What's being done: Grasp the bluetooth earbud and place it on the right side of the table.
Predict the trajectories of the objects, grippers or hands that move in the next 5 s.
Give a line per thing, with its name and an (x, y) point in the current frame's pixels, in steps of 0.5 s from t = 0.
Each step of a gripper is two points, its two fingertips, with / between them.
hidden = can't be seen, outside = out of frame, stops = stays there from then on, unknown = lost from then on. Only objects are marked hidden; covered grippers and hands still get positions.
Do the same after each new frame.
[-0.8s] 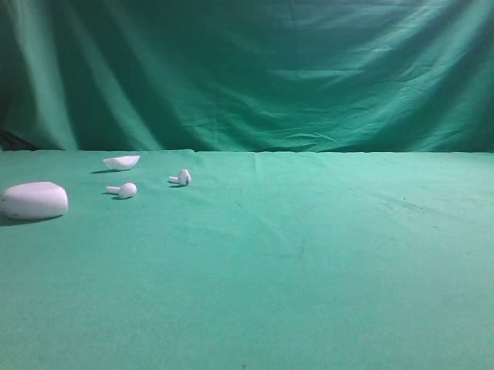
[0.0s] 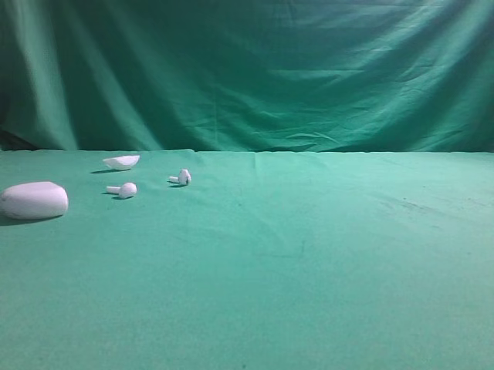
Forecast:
white bluetooth earbud: (181, 178) (181, 178) (181, 178) (181, 178) (182, 178) (182, 178) (183, 178) (239, 147) (347, 88) (454, 29) (466, 89)
black robot gripper: outside outside outside (320, 55)/(332, 59) (294, 79)/(307, 81) (249, 122)/(263, 122) (203, 165)/(219, 163) (237, 154)/(255, 151) (343, 93)/(364, 90) (450, 33)/(473, 29) (456, 95)/(475, 90)

